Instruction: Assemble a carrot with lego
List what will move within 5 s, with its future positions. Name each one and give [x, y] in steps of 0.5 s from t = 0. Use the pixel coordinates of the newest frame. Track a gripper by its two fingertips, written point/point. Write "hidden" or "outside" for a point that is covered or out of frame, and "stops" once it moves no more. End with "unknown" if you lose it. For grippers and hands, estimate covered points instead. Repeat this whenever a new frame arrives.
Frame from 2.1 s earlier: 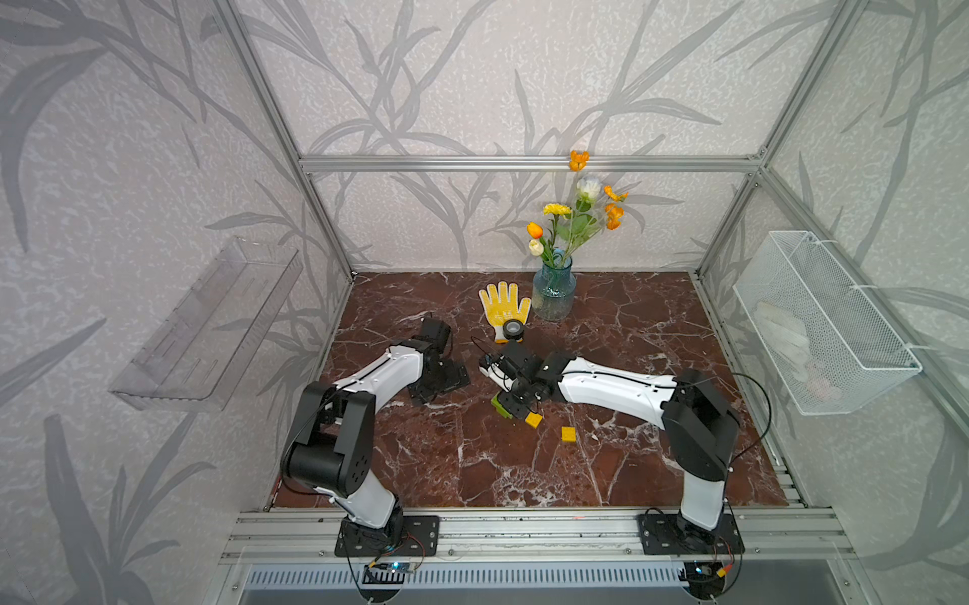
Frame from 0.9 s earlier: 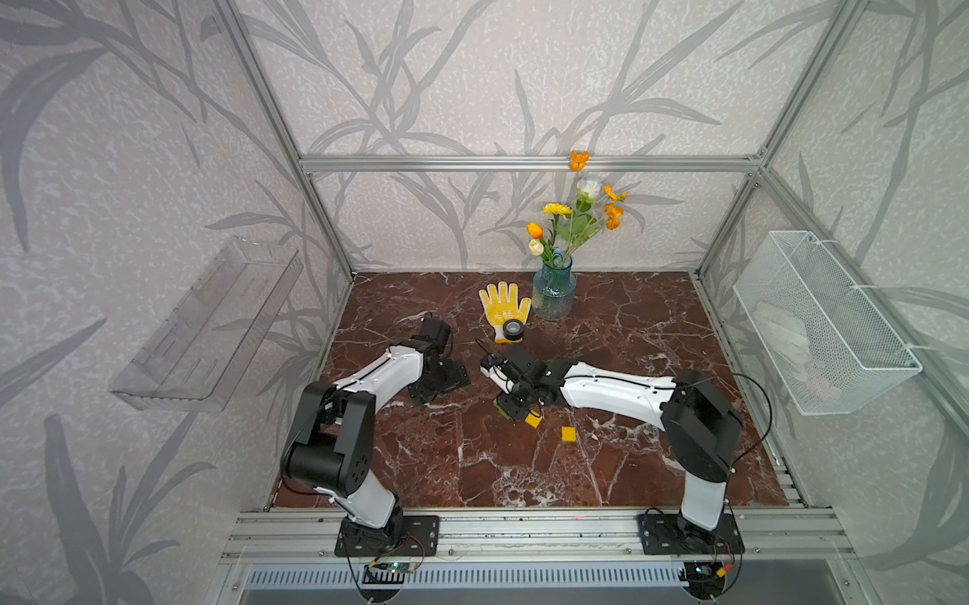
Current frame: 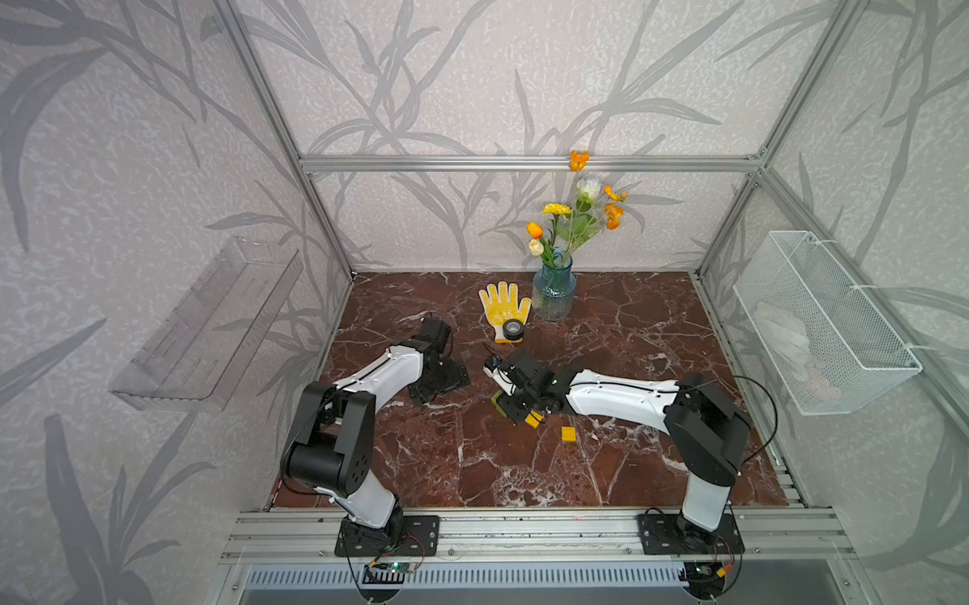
green and black lego stack: [503, 402] [501, 401] [501, 401] [501, 401] [501, 401] [501, 401] [501, 401] [501, 401] [501, 401] [494, 395] [488, 389]
robot's right gripper: [502, 405]/[511, 396] [503, 412]/[514, 400] [507, 418]/[527, 397] [534, 391]/[556, 374] [543, 393]/[561, 381] [547, 389]/[559, 381] [548, 388]/[559, 381] [538, 393]/[557, 379] [530, 410]/[550, 392] [510, 409]/[528, 391] [516, 397]/[536, 380]

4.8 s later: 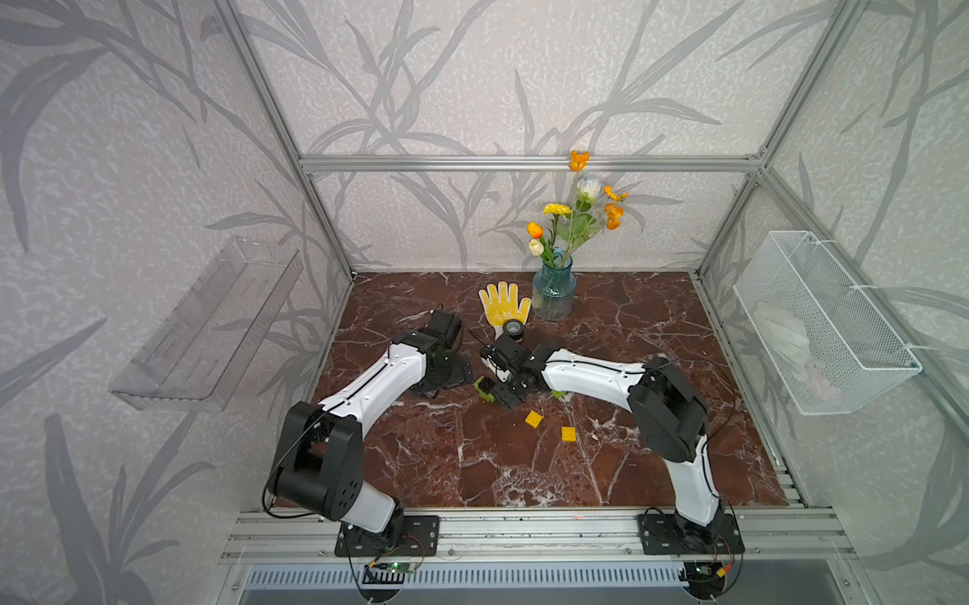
long green lego brick: [556, 389] [556, 389] [557, 390] [557, 390] hidden hidden [541, 439] [541, 439] [541, 439] [541, 439] hidden
small orange lego brick: [533, 419] [533, 419] [533, 419] [533, 419] [526, 428] [516, 442] stops
robot's left gripper: [428, 389]/[465, 379] [429, 391]/[467, 380] [430, 391]/[467, 381] [428, 395]/[466, 385] [426, 401]/[465, 391] [438, 417]/[478, 412] [455, 419]/[494, 419] [467, 419]/[504, 422] [475, 421]/[512, 427] [469, 412]/[507, 416] [464, 408]/[501, 413]
robot's right gripper: [500, 398]/[519, 381] [542, 380]/[563, 366] [546, 385]/[558, 377] [540, 393]/[548, 385] [531, 430]/[538, 420] [531, 436]/[550, 412] [555, 424]/[579, 417] [561, 432]/[582, 432] [563, 432]/[575, 432] [553, 460]/[566, 458] [542, 465]/[555, 463]

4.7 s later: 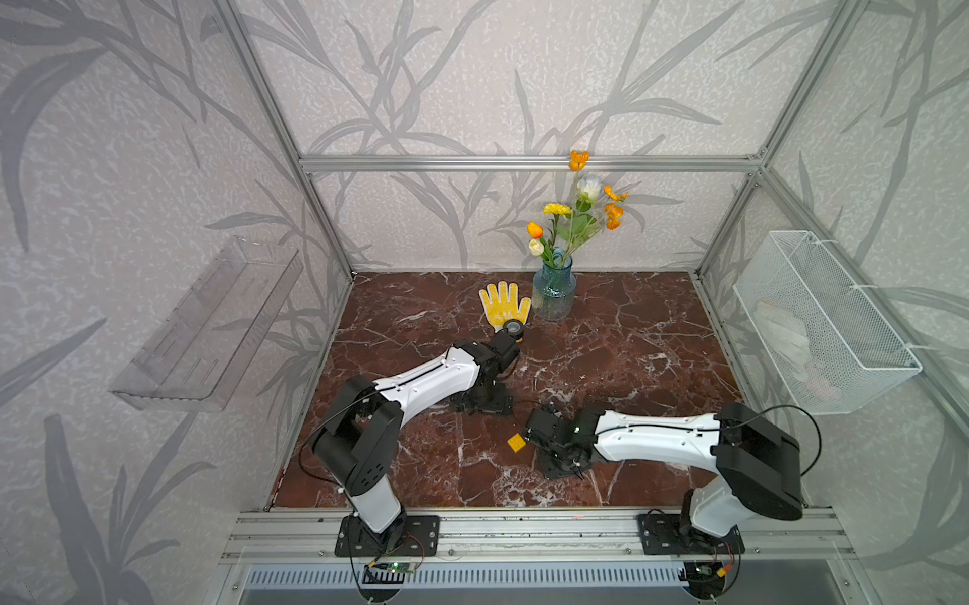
robot's right gripper: [549, 468]/[562, 466] [545, 457]/[558, 455] [556, 435]/[568, 433] [551, 425]/[562, 419] [544, 423]/[554, 417] stops

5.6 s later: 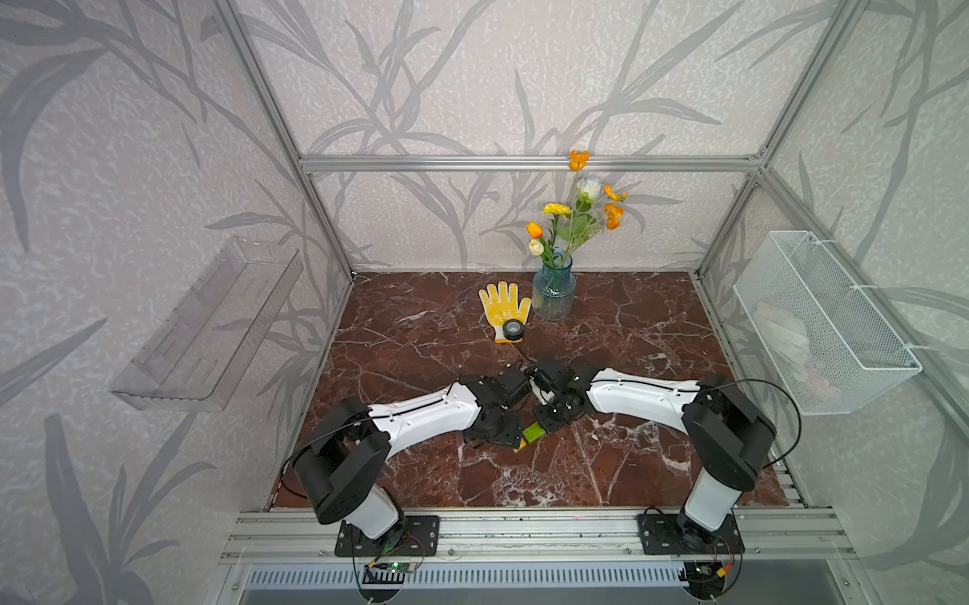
robot's left gripper: [482, 434]/[515, 440] [486, 424]/[520, 428] [481, 415]/[514, 419] [480, 413]/[514, 417] [480, 413]/[513, 417] [480, 413]/[513, 417] [480, 412]/[513, 417] [480, 424]/[514, 428] [489, 437]/[523, 431] [498, 439]/[524, 424] [503, 446]/[525, 430]
robot's right gripper: [542, 425]/[551, 418] [542, 426]/[556, 416] [545, 429]/[562, 417] [545, 426]/[563, 415] [549, 426]/[567, 414] [547, 424]/[566, 412] [545, 428]/[563, 417] [544, 424]/[564, 412] [547, 409]/[571, 396] [553, 412]/[577, 400] [557, 415]/[581, 403]

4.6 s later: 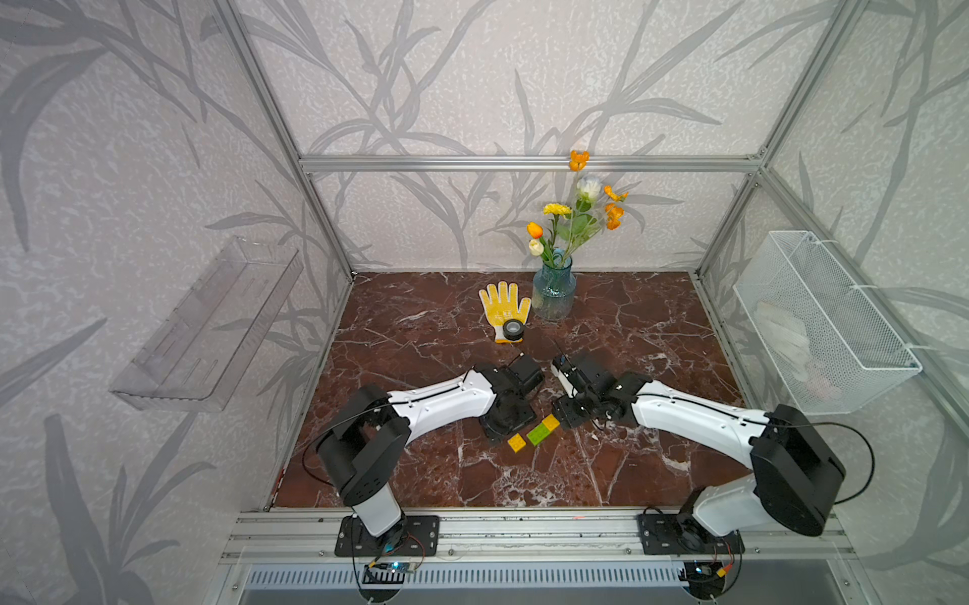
robot's left gripper: [501, 439]/[526, 423] [505, 446]/[526, 431] [510, 450]/[524, 440] [507, 444]/[517, 439] [506, 432]/[516, 429] [497, 431]/[508, 429] [496, 437]/[507, 436] [501, 437]/[512, 434] [502, 438]/[512, 435] [506, 434]/[516, 431] [511, 432]/[520, 429]
robot's right gripper: [555, 413]/[579, 401] [557, 415]/[581, 403] [558, 417]/[582, 406] [569, 440]/[593, 429] [554, 451]/[579, 440] [533, 435]/[558, 427] [535, 437]/[561, 429] [542, 452]/[568, 441] [522, 438]/[548, 429] [540, 438]/[567, 428] [548, 440]/[576, 431]

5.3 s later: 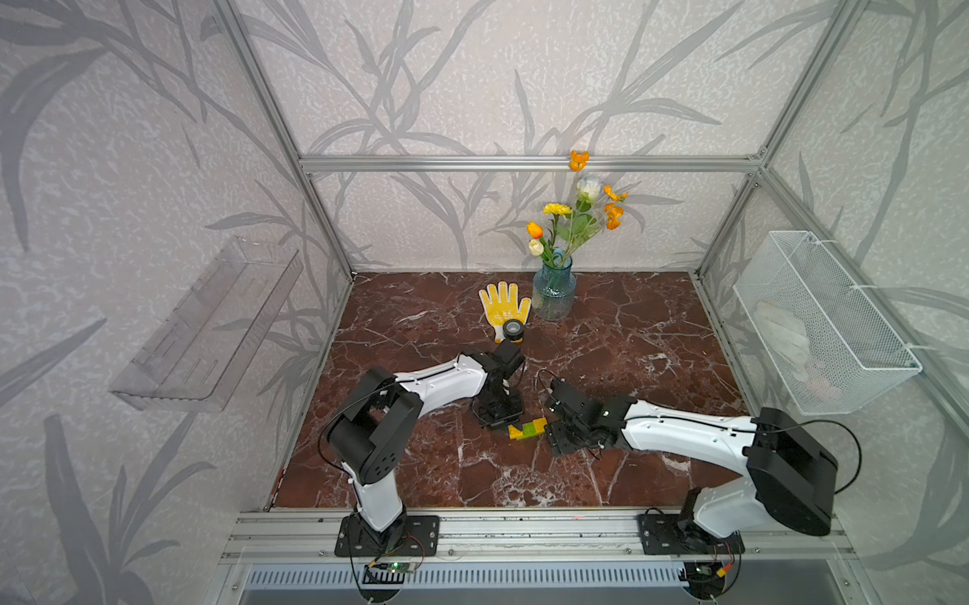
small orange lego brick: [515, 433] [513, 432] [513, 431] [512, 428] [511, 423] [510, 417] [509, 413] [509, 413] [509, 410] [509, 404] [489, 373]
robot's left gripper: [512, 433]/[521, 430] [508, 431]/[517, 428] [508, 431]/[517, 429] [508, 432]/[518, 430] [505, 419]/[524, 416] [480, 413]/[506, 406] [446, 406]/[477, 392] [438, 405]/[467, 390] stops
robot's right gripper: [549, 439]/[577, 430] [552, 440]/[579, 430] [553, 439]/[580, 429] [553, 439]/[580, 428] [542, 432]/[568, 411] [525, 429]/[546, 406] [515, 427]/[529, 409] [515, 426]/[525, 411] [516, 430]/[525, 415] [519, 424]/[527, 412] [497, 385]/[506, 374]

